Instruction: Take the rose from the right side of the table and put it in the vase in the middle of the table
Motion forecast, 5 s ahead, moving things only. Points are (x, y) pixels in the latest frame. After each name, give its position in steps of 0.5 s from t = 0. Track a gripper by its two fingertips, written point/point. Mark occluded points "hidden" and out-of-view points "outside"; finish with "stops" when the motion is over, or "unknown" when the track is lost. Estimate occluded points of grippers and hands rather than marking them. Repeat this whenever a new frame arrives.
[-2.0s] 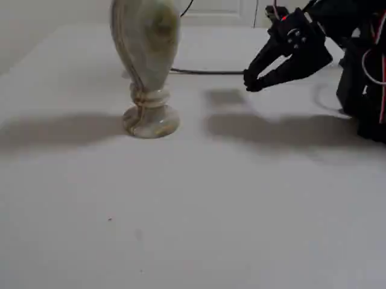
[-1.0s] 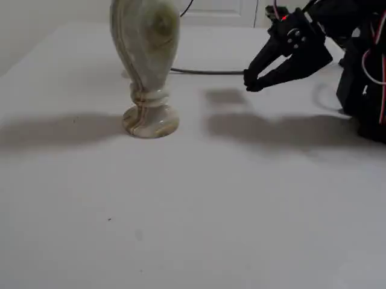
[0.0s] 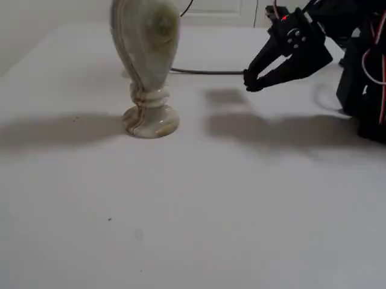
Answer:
black robot gripper: (245, 83)/(248, 89) (245, 84)/(248, 90) (236, 48)/(240, 59) (224, 0)/(231, 2) outside (148, 0)/(183, 15) (141, 43)/(179, 57) (141, 65)/(173, 75) (151, 77)/(172, 84) (165, 84)/(173, 87) (165, 84)/(173, 87)

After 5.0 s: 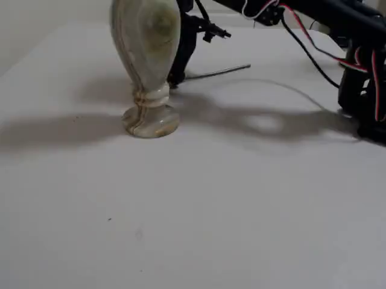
rose with green stem: (189, 76) (185, 23) hidden hidden hidden hidden hidden hidden hidden hidden hidden
black robot gripper: (165, 84)/(173, 87) (159, 14)/(166, 18) outside outside outside outside outside outside outside outside outside

